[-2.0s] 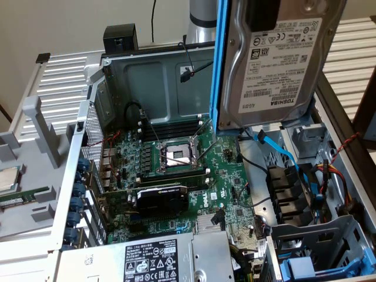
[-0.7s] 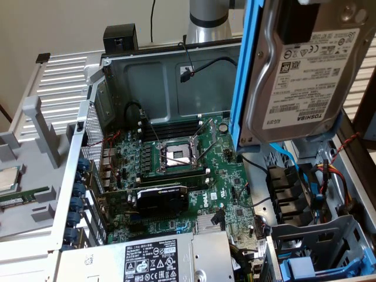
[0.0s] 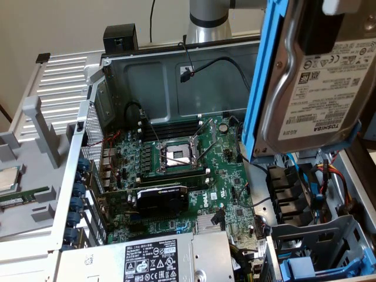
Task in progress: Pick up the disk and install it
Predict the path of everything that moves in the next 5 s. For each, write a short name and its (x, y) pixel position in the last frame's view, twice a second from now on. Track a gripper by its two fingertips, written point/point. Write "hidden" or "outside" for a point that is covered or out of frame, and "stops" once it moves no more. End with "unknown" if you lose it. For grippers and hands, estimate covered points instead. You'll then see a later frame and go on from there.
hard disk in blue caddy: (323, 74) (336, 82) (347, 90) (357, 97) (362, 99) (367, 100) (372, 101) (375, 101) stops
black two-finger gripper: (317, 53)/(310, 39) (333, 62)/(325, 47) (346, 71)/(338, 56) (358, 80)/(349, 65) (364, 83)/(354, 68) (369, 84)/(361, 70) (375, 87)/(368, 72) outside outside outside outside

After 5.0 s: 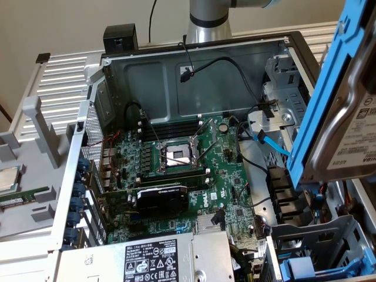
hard disk in blue caddy: (375, 104) (374, 109) (372, 115) (370, 125) (366, 135) (361, 144) (356, 153) (351, 162) (350, 167) (350, 172) (349, 177)
black two-finger gripper: outside outside (375, 104)/(371, 89) (375, 115)/(367, 100) (373, 127)/(364, 112) (369, 140)/(360, 125) (364, 153)/(356, 137) (361, 164)/(352, 149) (360, 170)/(352, 155) (359, 176)/(351, 160) (358, 182)/(350, 166)

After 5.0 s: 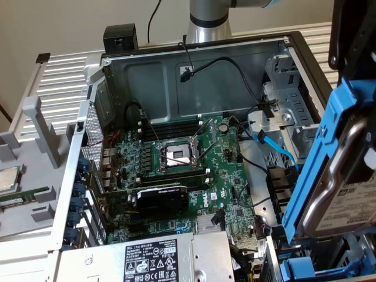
hard disk in blue caddy: (349, 177) (347, 182) (345, 186) (340, 185) (337, 185) (336, 186) (336, 187) stops
black two-finger gripper: (358, 182)/(350, 166) (356, 186)/(348, 171) (353, 192)/(345, 176) (347, 190)/(340, 175) (343, 190)/(336, 175) (343, 191)/(336, 175) (342, 191)/(335, 176) (341, 192)/(334, 177) stops

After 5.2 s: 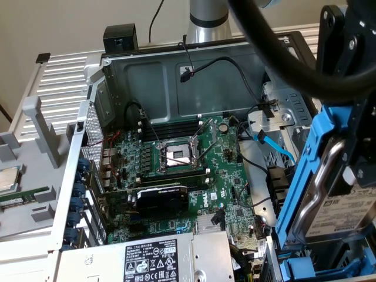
black two-finger gripper: (340, 194)/(333, 179) (338, 195)/(331, 179) (337, 195)/(330, 180) (337, 196)/(330, 180) (336, 196)/(329, 181) (335, 197)/(328, 181) (334, 197)/(328, 182) (333, 198)/(327, 182) stops

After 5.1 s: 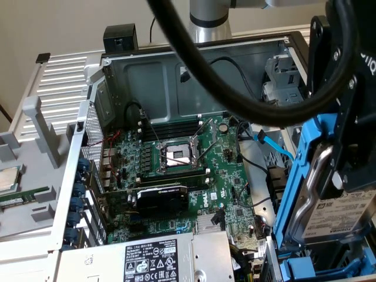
hard disk in blue caddy: (327, 192) (327, 192) (327, 193) (326, 194) (326, 195) (325, 197) (325, 198) (324, 201) (323, 202) (323, 203) (310, 254)
black two-finger gripper: (331, 197)/(324, 182) (330, 198)/(324, 182) (330, 199)/(323, 183) (329, 200)/(322, 185) (328, 202)/(321, 187) (327, 203)/(321, 188) (326, 205)/(320, 190) (325, 208)/(319, 192) (325, 209)/(319, 194) (324, 211)/(318, 195) (323, 215)/(311, 173)

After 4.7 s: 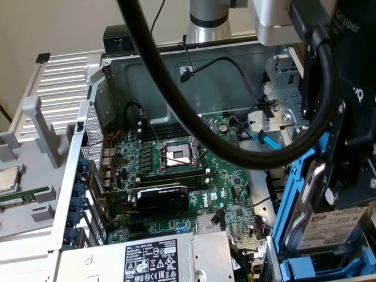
hard disk in blue caddy: (323, 204) (310, 254) stops
black two-finger gripper: (324, 211)/(318, 196) (323, 215)/(311, 173) (324, 216)/(311, 172) (324, 216)/(311, 172) (324, 216)/(311, 172) (325, 216)/(311, 172) (329, 208)/(315, 167) (334, 200)/(319, 161) (340, 192)/(325, 155) (344, 189)/(330, 152) (349, 185)/(334, 149)

